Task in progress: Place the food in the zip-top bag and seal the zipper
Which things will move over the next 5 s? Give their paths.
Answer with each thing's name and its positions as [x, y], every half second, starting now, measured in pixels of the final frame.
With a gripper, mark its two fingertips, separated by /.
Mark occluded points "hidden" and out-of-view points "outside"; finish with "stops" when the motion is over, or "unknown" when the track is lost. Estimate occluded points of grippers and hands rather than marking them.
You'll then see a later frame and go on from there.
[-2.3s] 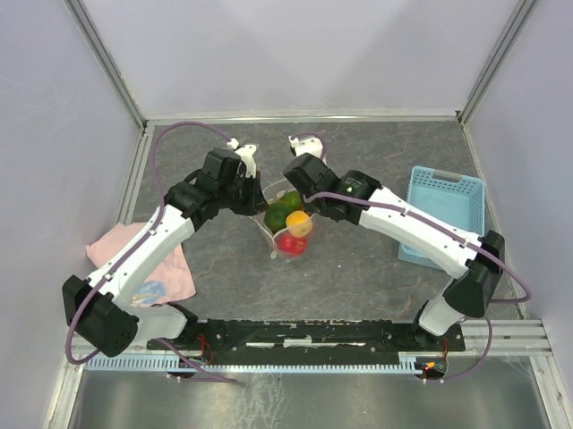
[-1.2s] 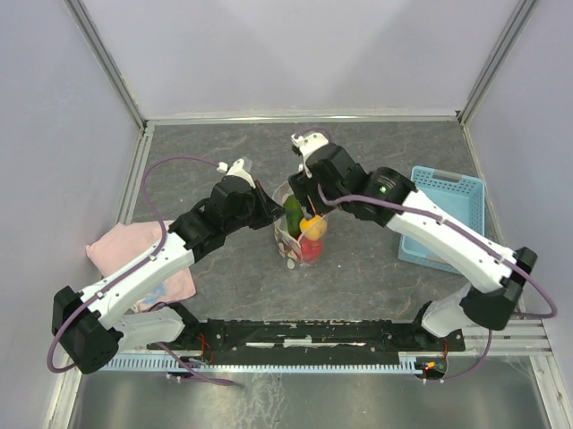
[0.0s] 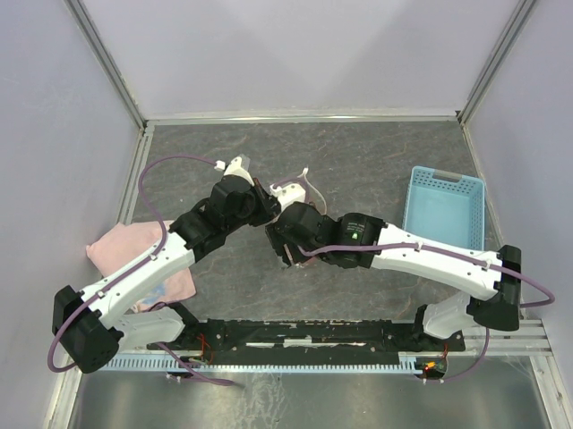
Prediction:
clear polka-dot zip-top bag of food: [300, 221] [300, 221] [299, 217] [319, 232] [322, 235] [326, 237] [333, 237] [334, 237] [334, 237] [332, 238] [316, 241]
robot's left gripper: [284, 205]/[284, 205] [284, 205]/[284, 205] [271, 191]/[280, 187] [249, 171]/[264, 168] [275, 196]/[282, 203] [268, 198]/[276, 206] [271, 212]/[278, 222] [289, 223]/[293, 237] [302, 223]/[304, 233] [302, 228]/[302, 228] [297, 225]/[297, 225]
robot's right gripper: [278, 253]/[302, 239] [287, 240]/[295, 236] [309, 229]/[309, 229] [346, 214]/[346, 214] [360, 219]/[360, 219] [363, 219]/[363, 219] [372, 217]/[372, 217] [371, 219]/[371, 219] [369, 220]/[369, 220] [371, 224]/[371, 224] [341, 237]/[354, 213]

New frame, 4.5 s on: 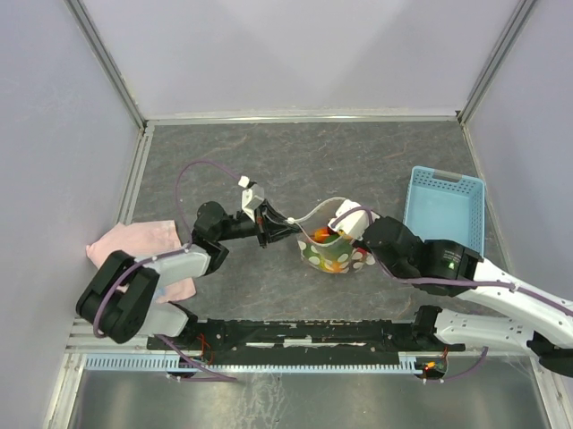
clear polka-dot zip-top bag of food: [334, 238] [316, 240] [313, 245] [317, 245] [318, 244] [318, 244] [318, 244] [318, 246] [320, 244] [316, 237] [312, 225]
robot's left gripper: [303, 229]/[303, 229] [297, 225]/[297, 225] [294, 227]/[294, 227] [294, 230]/[294, 230] [294, 230]/[294, 230] [294, 231]/[294, 231] [293, 230]/[293, 230] [291, 226]/[291, 226] [287, 217]/[287, 217] [278, 205]/[278, 205] [266, 197]/[266, 197]
robot's right gripper: [371, 223]/[371, 223] [347, 235]/[360, 212] [306, 240]/[310, 214] [285, 229]/[284, 211] [281, 223]/[280, 217] [282, 225]/[281, 220] [284, 223]/[284, 222] [302, 223]/[302, 222] [318, 221]/[318, 221] [339, 220]/[339, 220] [354, 221]/[354, 221]

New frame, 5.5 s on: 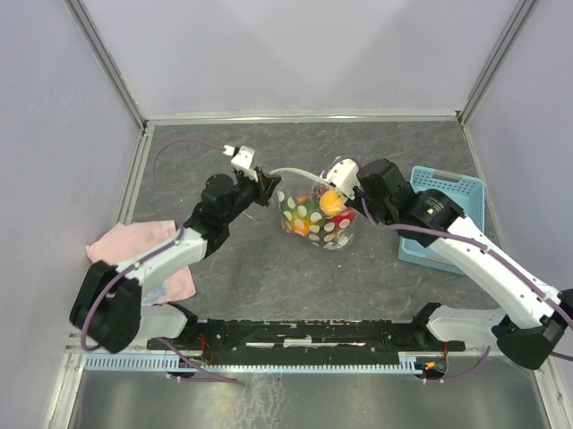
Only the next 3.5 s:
clear polka-dot zip-top bag of food: [316, 210] [317, 203] [313, 211] [305, 234] [302, 246] stops
robot's left gripper: [279, 177]/[279, 177] [294, 166]/[294, 166] [270, 194]/[273, 195] [225, 203]/[237, 198] [187, 198]/[208, 189] [165, 201]/[196, 193] [147, 208]/[177, 202] [148, 210]/[179, 205]
robot's right gripper: [367, 199]/[367, 198] [356, 202]/[356, 201] [334, 245]/[335, 245] [328, 270]/[328, 270] [318, 265]/[332, 244] [397, 197]/[430, 199] [441, 211]/[478, 220] [444, 218]/[481, 229]

